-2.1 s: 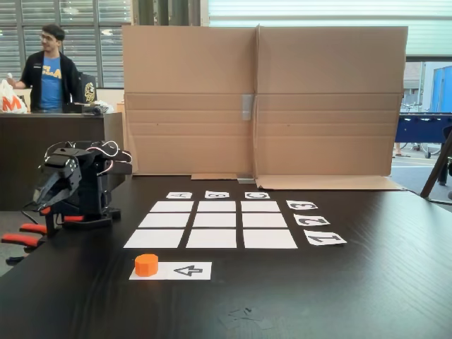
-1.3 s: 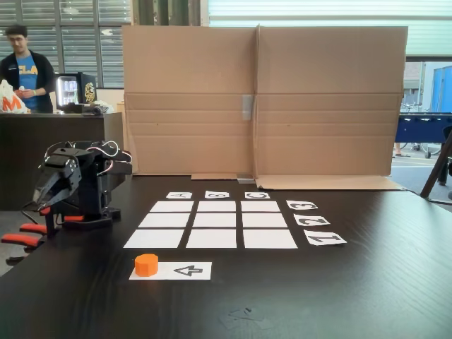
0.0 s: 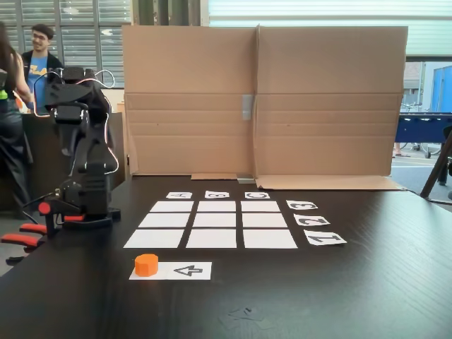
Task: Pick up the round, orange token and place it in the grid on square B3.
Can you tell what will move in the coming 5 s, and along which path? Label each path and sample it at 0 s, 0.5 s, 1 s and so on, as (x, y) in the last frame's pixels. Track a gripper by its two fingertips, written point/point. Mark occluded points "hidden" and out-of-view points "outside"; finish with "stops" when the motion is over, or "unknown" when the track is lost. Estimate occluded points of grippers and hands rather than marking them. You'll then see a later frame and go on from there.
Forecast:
orange token: (146, 265) (146, 265) (146, 265) (146, 265) (146, 265) (146, 265) (146, 265) (146, 265) (146, 265) (144, 261) (151, 203)
black robot gripper: (69, 155)/(66, 154) (92, 189)/(96, 177) (114, 206)/(129, 200) (128, 222)/(155, 213) (134, 239)/(170, 224) (136, 248)/(176, 237) (135, 256)/(182, 245) (135, 263)/(173, 261) (135, 268)/(161, 276) (135, 267)/(152, 272) (142, 213)/(162, 208)

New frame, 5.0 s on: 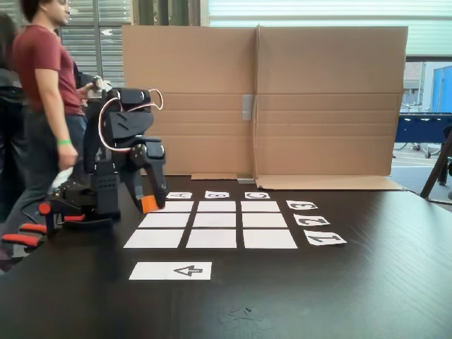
orange token: (151, 203) (187, 153) (209, 133) (215, 150) (218, 176) (214, 191) (211, 200) stops
black robot gripper: (142, 213)/(162, 208) (180, 163)/(198, 153) (204, 143)/(220, 131) (210, 158)/(224, 149) (212, 182)/(227, 177) (208, 196)/(223, 193) (205, 206)/(220, 203) (205, 208)/(236, 188) (210, 179)/(242, 154) (209, 133)/(215, 87) (120, 148)/(121, 135)

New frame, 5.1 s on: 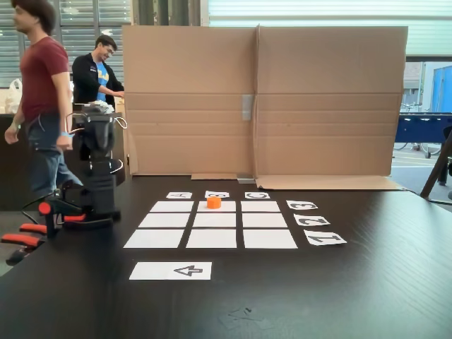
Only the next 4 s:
black robot gripper: (102, 150)/(102, 145) (73, 183)/(72, 179) (44, 215)/(42, 213) stops

